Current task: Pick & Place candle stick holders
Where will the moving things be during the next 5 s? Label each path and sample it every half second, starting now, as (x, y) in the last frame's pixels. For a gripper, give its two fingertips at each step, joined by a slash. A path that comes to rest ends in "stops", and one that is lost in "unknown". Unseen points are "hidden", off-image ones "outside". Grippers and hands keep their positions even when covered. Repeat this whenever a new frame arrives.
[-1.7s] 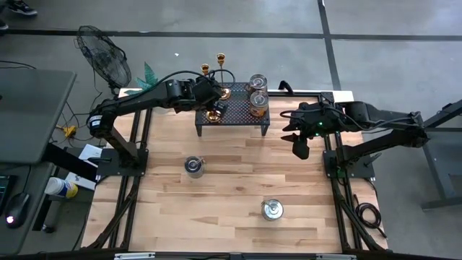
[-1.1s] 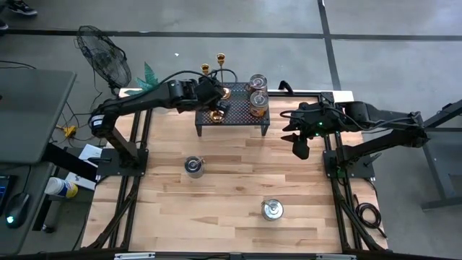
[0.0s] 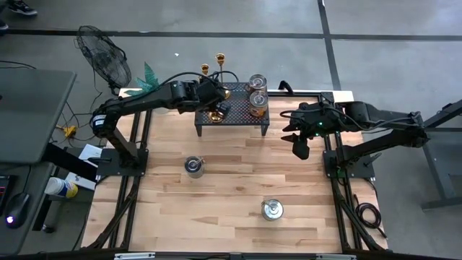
robot's left gripper: (214, 101)/(214, 102) (210, 102)/(210, 102) (210, 102)/(210, 103) (208, 102)/(212, 104) (205, 104)/(212, 109) (196, 104)/(203, 110) (189, 108)/(197, 114) (189, 117)/(195, 125) (188, 125)/(194, 134) (183, 147)/(189, 156) (181, 157)/(189, 172)
robot's right gripper: (281, 138)/(283, 131) (281, 138)/(283, 131) (281, 138)/(283, 131) (281, 138)/(283, 131) (281, 138)/(283, 131) (283, 139)/(284, 132) (283, 139)/(284, 133) (283, 142)/(284, 135) (286, 149)/(286, 138) (285, 153)/(284, 140) (288, 153)/(288, 140)

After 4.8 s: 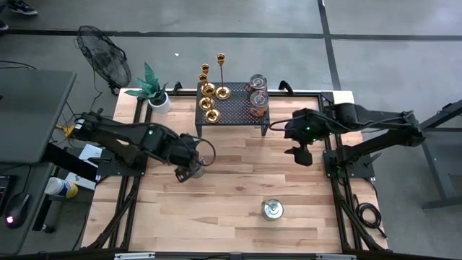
robot's left gripper: (180, 151)/(187, 164) (184, 160)/(194, 176) (185, 155)/(198, 168) (187, 156)/(200, 169) (188, 155)/(201, 168) (189, 156)/(202, 168) (187, 158)/(202, 169) (182, 162)/(196, 173) (186, 161)/(199, 173) stops
robot's right gripper: (285, 152)/(284, 139) (292, 158)/(291, 145) stops

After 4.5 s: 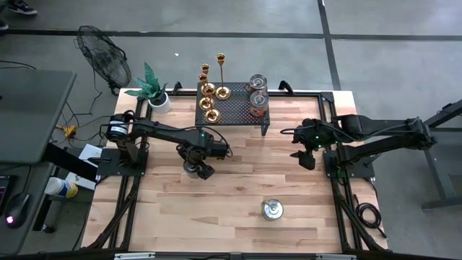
robot's left gripper: (188, 161)/(199, 174) (187, 163)/(199, 176) (189, 162)/(199, 176) (188, 160)/(198, 175) (189, 164)/(199, 179) (190, 167)/(200, 181) (192, 168)/(202, 181) (195, 169)/(204, 182) stops

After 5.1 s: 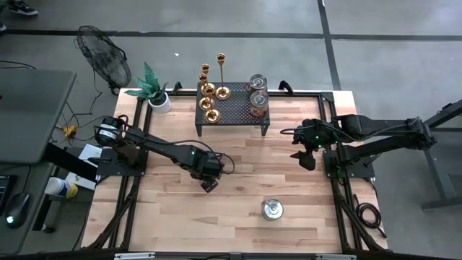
robot's left gripper: (198, 170)/(208, 182) (200, 171)/(210, 183) (209, 168)/(219, 180) (219, 160)/(228, 173) (222, 156)/(231, 170) (222, 157)/(231, 170) (223, 157)/(231, 170) (227, 158)/(235, 171) (234, 156)/(241, 170) (232, 157)/(240, 170) (231, 158)/(239, 173)
robot's right gripper: (290, 156)/(292, 144) (290, 156)/(292, 144) (290, 156)/(292, 144) (281, 155)/(282, 143) (264, 164)/(262, 150) (245, 168)/(243, 148) (235, 172)/(233, 153) (232, 176)/(229, 157) (233, 179)/(229, 160) (234, 178)/(230, 162) (235, 175)/(233, 159)

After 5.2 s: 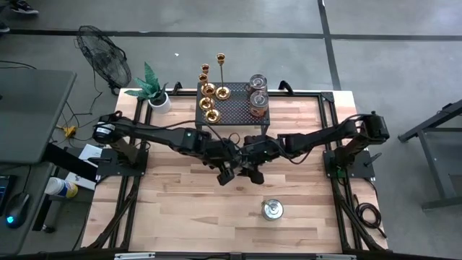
clear glass jar with metal lid: (238, 160) (234, 152) (234, 129) (232, 120) (231, 119) (233, 115) (232, 113) (229, 114) stops
robot's left gripper: (226, 159)/(233, 174) (207, 146)/(217, 161) (203, 140)/(213, 155) stops
robot's right gripper: (237, 174)/(235, 158) (232, 165)/(233, 149) (226, 138)/(233, 123) (222, 126)/(231, 112) (222, 122)/(232, 110) (223, 119)/(232, 107) (223, 117)/(233, 105) (221, 120)/(230, 107) (216, 118)/(225, 105) stops

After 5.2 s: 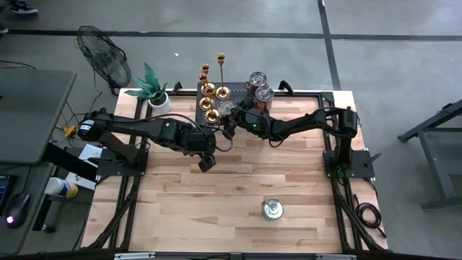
clear glass jar with metal lid: (227, 111) (227, 111) (228, 111) (228, 111) (230, 112) (230, 112) (230, 112) (230, 112) (232, 109) (235, 103) (238, 96)
robot's left gripper: (202, 141)/(212, 157) (202, 141)/(212, 156) (202, 141)/(213, 156) (202, 141)/(213, 156) (203, 141)/(213, 156) (205, 139)/(215, 154) (209, 127)/(219, 142) (203, 129)/(212, 142) (200, 130)/(206, 142) stops
robot's right gripper: (217, 116)/(227, 103) (217, 116)/(228, 101) (219, 111)/(230, 96) (219, 109)/(230, 94) (223, 107)/(234, 91) (236, 113)/(246, 95) (241, 130)/(244, 118) (239, 130)/(239, 129) (226, 126)/(226, 126) (226, 116)/(226, 116) (233, 102)/(233, 102)

